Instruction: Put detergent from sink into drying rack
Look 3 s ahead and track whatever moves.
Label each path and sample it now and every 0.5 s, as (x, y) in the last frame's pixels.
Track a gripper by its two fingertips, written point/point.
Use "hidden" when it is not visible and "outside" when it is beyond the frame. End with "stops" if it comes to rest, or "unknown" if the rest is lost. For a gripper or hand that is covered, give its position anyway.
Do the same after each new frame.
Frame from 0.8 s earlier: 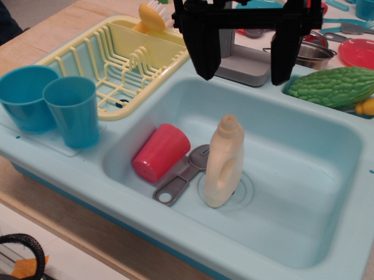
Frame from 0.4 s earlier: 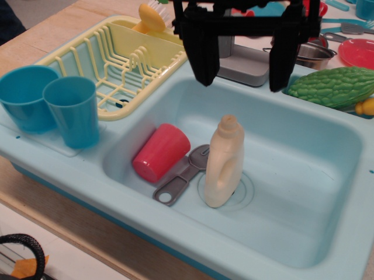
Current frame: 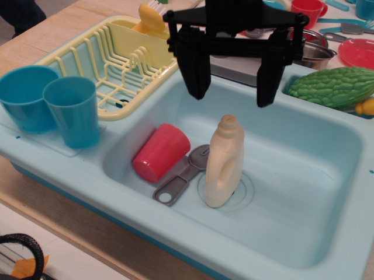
white detergent bottle: (224, 162) (225, 163) (229, 164) (215, 130) (168, 64) (117, 19) (110, 76)
black robot gripper: (199, 99)/(264, 107) (205, 132)/(254, 136) (210, 151)/(247, 153) (194, 111)/(226, 112) (143, 37)/(172, 38) outside outside

